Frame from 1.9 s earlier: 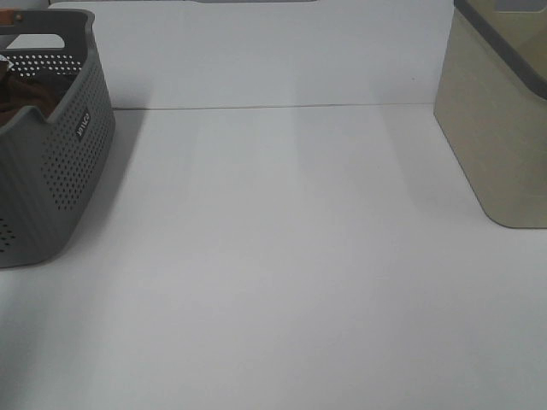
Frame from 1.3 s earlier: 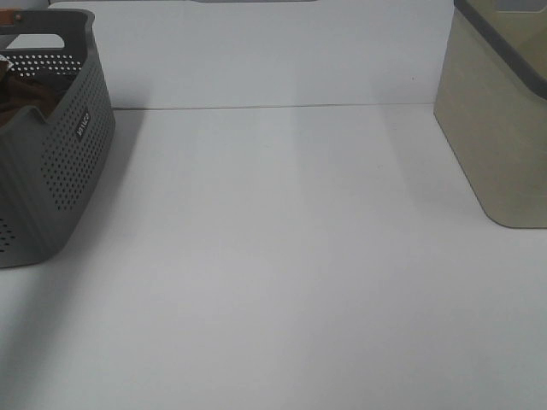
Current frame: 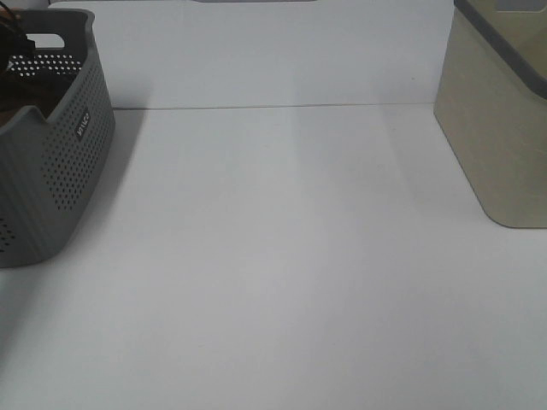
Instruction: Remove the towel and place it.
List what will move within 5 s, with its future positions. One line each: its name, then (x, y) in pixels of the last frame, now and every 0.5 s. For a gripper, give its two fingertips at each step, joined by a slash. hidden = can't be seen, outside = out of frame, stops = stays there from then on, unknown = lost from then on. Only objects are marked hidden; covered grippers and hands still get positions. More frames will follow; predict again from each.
brown towel: (17, 104) (17, 104) (17, 104) (20, 83) (28, 59) (121, 63) (203, 69) (214, 65) (219, 66) (226, 65) (235, 67)
right gripper: outside outside outside outside outside outside outside (425, 156)/(469, 123) (366, 125)/(396, 94) (337, 114)/(364, 91) (329, 107)/(344, 96)

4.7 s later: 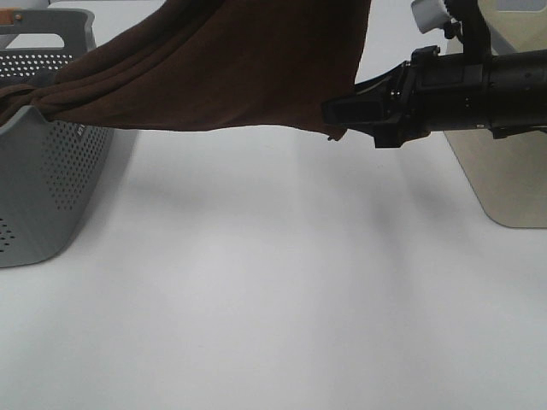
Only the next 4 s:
brown towel: (232, 67) (237, 67) (269, 69) (312, 79) (328, 81) (298, 71) (296, 56) (276, 66) (286, 71)
right gripper: (323, 112)/(349, 92) (333, 103)/(339, 99) (422, 36)/(425, 33) outside outside outside outside outside outside

